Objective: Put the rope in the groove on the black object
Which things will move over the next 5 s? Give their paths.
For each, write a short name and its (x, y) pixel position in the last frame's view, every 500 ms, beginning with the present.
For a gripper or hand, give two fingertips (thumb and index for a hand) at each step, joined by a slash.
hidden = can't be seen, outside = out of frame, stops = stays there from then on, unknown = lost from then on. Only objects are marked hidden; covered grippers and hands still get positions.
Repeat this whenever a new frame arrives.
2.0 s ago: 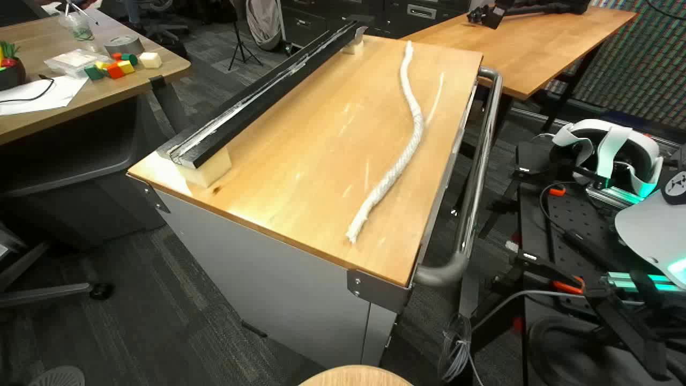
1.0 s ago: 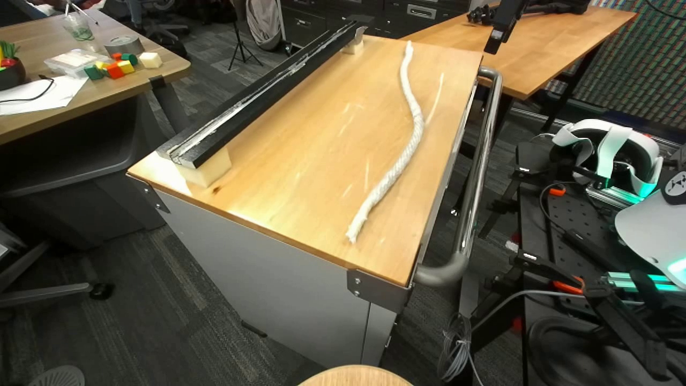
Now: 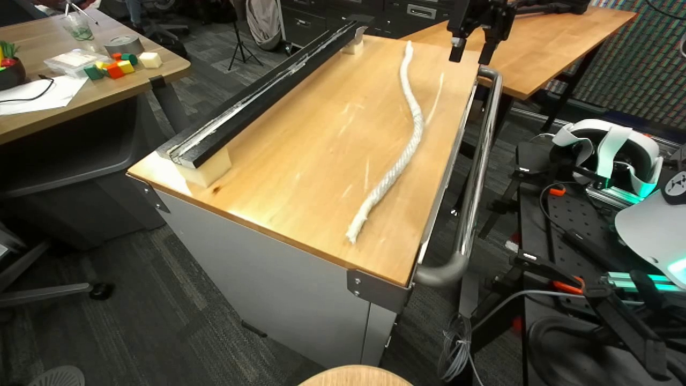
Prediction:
white rope: (411, 147) (411, 147) (411, 147) (411, 147) (411, 147) (411, 147) (412, 149) (413, 137) (404, 128) (387, 120) (378, 117)
gripper: (481, 66)/(455, 64) (450, 43)/(414, 37) (443, 47)/(408, 41) (435, 47)/(400, 41) (422, 57)/(388, 51) (409, 61)/(389, 58) (401, 53)/(397, 52) (396, 13)/(391, 11) (380, 13)/(376, 12) outside (354, 17)/(351, 16)

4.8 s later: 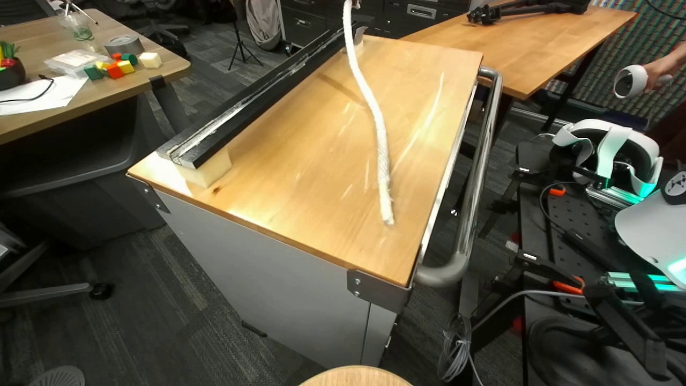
human hand: (640, 72)/(645, 90) (642, 73)/(647, 92) (645, 78)/(649, 97) (663, 58)/(664, 79) outside outside outside outside outside outside outside
gripper: (354, 7)/(350, 6) (353, 25)/(349, 24) (348, 26)/(344, 25) (353, 32)/(345, 31) (367, 10)/(338, 7) outside outside (373, 13)/(331, 16) (408, 44)/(369, 64) (400, 85)/(356, 99) (395, 120)/(352, 132)

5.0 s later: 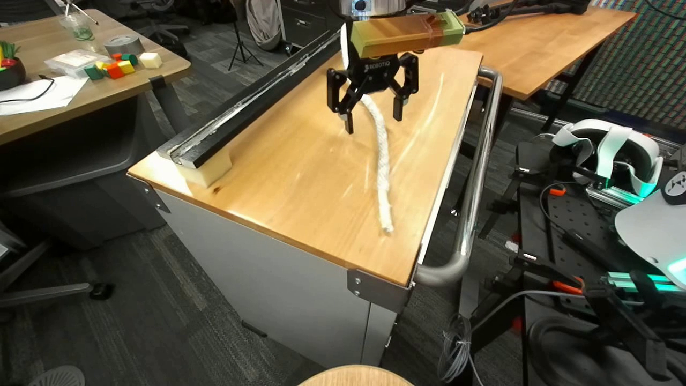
white rope: (378, 121) (376, 123) (373, 125) (368, 124) (353, 113) (340, 102) (336, 93) (335, 82) (341, 65) (339, 48) (326, 35)
gripper: (395, 120)/(352, 132) (388, 129)/(359, 139) (374, 132)/(368, 134) (368, 127)/(363, 128) (352, 103)/(347, 103) (336, 84)/(331, 84) (328, 69)/(323, 68) (330, 55)/(324, 54) (335, 28)/(329, 27) outside outside

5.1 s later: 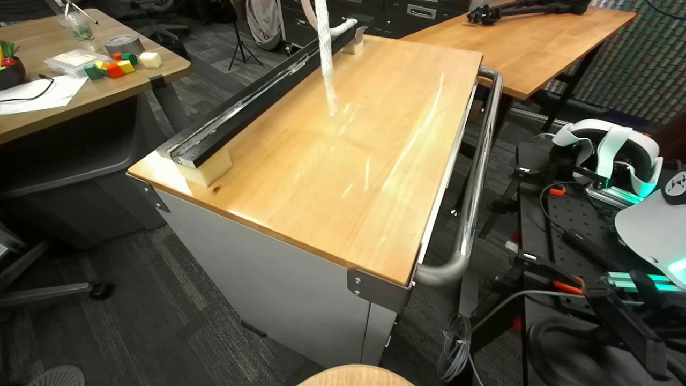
white rope: (324, 33) (318, 51) (318, 69) (316, 78) (308, 88) (299, 89) (292, 89) (285, 90) (277, 91) (280, 99) (283, 102)
gripper: outside (305, 11)/(300, 12) (302, 38)/(296, 40) (308, 56)/(303, 58) (302, 78)/(297, 80) (290, 78)/(283, 79) (290, 80)/(284, 81) (287, 86)/(280, 86) (278, 85)/(272, 85) (290, 84)/(261, 84) (311, 67)/(259, 73)

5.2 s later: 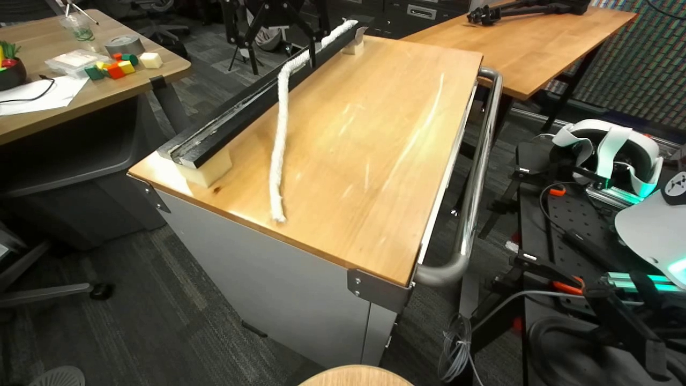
white rope: (283, 102) (283, 102) (283, 102) (283, 102) (284, 101) (284, 101) (283, 101) (283, 102) (281, 99) (279, 95) (268, 90)
gripper: (312, 68)/(260, 74) (312, 80)/(262, 84) (319, 70)/(264, 76) (321, 145)/(270, 174) (321, 181)/(284, 206) (306, 189)/(272, 208) (299, 182)/(246, 206) (294, 196)/(265, 209) (284, 198)/(267, 204) (244, 169)/(237, 170) (200, 118)/(192, 119)

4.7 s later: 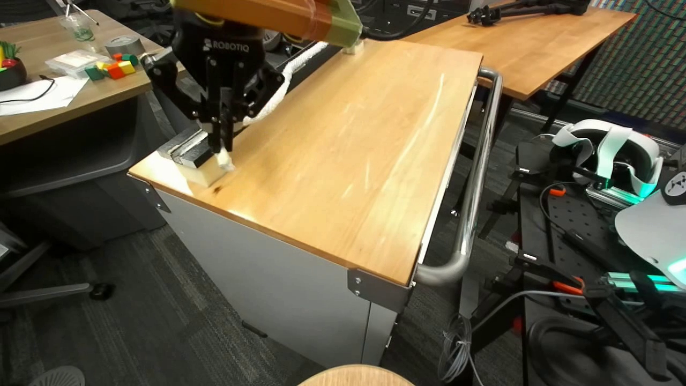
white rope: (278, 93) (261, 88) (258, 87) (258, 88) (257, 89) (256, 90) (257, 90) (257, 89) (258, 89) (262, 88) (269, 87)
gripper: (224, 148)/(217, 149) (188, 93)/(180, 93) (180, 78)/(173, 78) (173, 92)/(165, 93) (173, 120)/(165, 121) (179, 132)/(171, 134) (191, 138)/(183, 139) (181, 132)/(173, 132) (182, 136)/(174, 137) (201, 150)/(193, 150) (204, 139)/(197, 139)

